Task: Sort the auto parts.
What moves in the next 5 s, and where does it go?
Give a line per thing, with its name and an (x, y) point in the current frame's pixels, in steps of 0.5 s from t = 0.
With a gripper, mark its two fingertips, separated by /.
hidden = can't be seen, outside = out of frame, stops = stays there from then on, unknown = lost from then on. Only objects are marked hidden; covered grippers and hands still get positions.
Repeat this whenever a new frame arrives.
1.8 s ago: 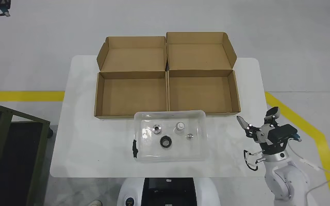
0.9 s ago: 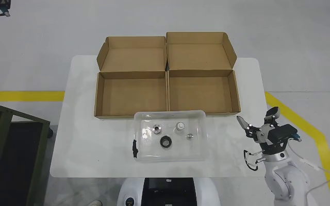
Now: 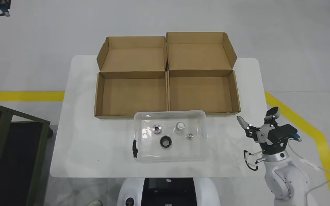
white plastic bottle: (179, 128) (179, 128) (179, 128) (179, 128) (179, 128) (179, 128) (180, 126) (181, 123) (183, 120) (195, 113) (216, 103)
robot's right gripper: (236, 118)/(270, 106) (236, 115)/(267, 104) (229, 117)/(263, 102) (200, 128)/(227, 103) (177, 143)/(196, 112) (173, 142)/(189, 114) (173, 135)/(185, 116) (174, 131)/(178, 122) (177, 127)/(183, 117) (190, 109)/(198, 102) (223, 94)/(228, 90)

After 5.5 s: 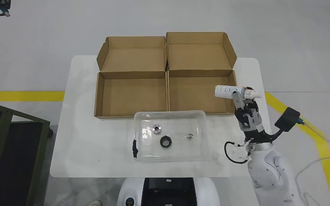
white plastic bottle: (236, 93) (212, 96) (198, 98) stops
robot's right gripper: (235, 92)/(241, 88) (198, 98)/(207, 93) (193, 99)/(202, 93) stops

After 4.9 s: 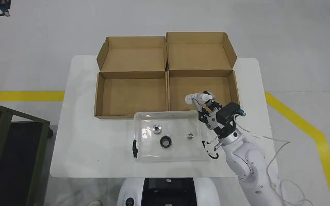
white plastic bottle: (198, 98) (198, 98) (198, 98) (198, 98) (198, 98) (198, 98) (198, 98) (198, 98) (198, 98) (198, 98) (203, 105)
robot's right gripper: (193, 99)/(202, 93) (193, 99)/(202, 93) (193, 99)/(202, 93) (193, 99)/(202, 93) (193, 99)/(202, 93) (193, 99)/(202, 93) (193, 99)/(202, 93) (193, 99)/(202, 93) (193, 99)/(202, 93) (193, 99)/(202, 93) (185, 109)/(213, 90)

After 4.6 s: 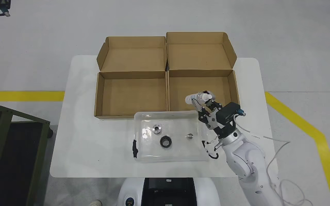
white plastic bottle: (198, 98) (204, 107) (206, 105) (208, 105) (208, 108) stops
robot's right gripper: (192, 100)/(203, 92) (185, 110)/(214, 90) (185, 110)/(214, 90) (181, 127)/(208, 101) (174, 147)/(198, 119) (168, 151)/(192, 124) (170, 152)/(193, 124) (172, 153)/(192, 126) (178, 145)/(190, 130) (182, 142)/(192, 131) (185, 138)/(187, 136)

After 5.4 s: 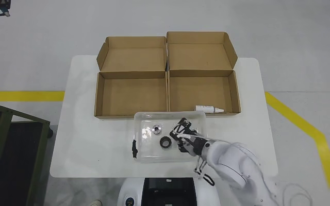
small silver metal part: hidden hidden (172, 120) (184, 115) (189, 107) (186, 99) (183, 98) (182, 98) (182, 98) hidden hidden
robot's right gripper: (174, 136)/(176, 133) (160, 135)/(162, 132) (172, 121)/(173, 118) (195, 115)/(195, 112) (192, 108)/(193, 106) (187, 96)/(189, 95) (179, 97)/(182, 96) (179, 97)/(182, 96) (179, 97)/(182, 96) (180, 93)/(183, 92) (181, 92)/(184, 91)

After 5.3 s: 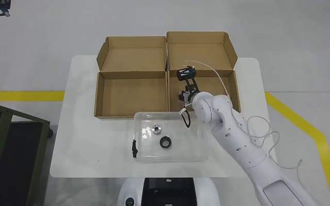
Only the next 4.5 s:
robot's right gripper: (181, 92)/(183, 91) (175, 94)/(187, 91) (165, 94)/(189, 85) (158, 120)/(180, 96) (163, 146)/(175, 112) (163, 146)/(175, 112) (163, 146)/(175, 112) (163, 146)/(175, 112) (163, 146)/(175, 112) (161, 152)/(170, 117)

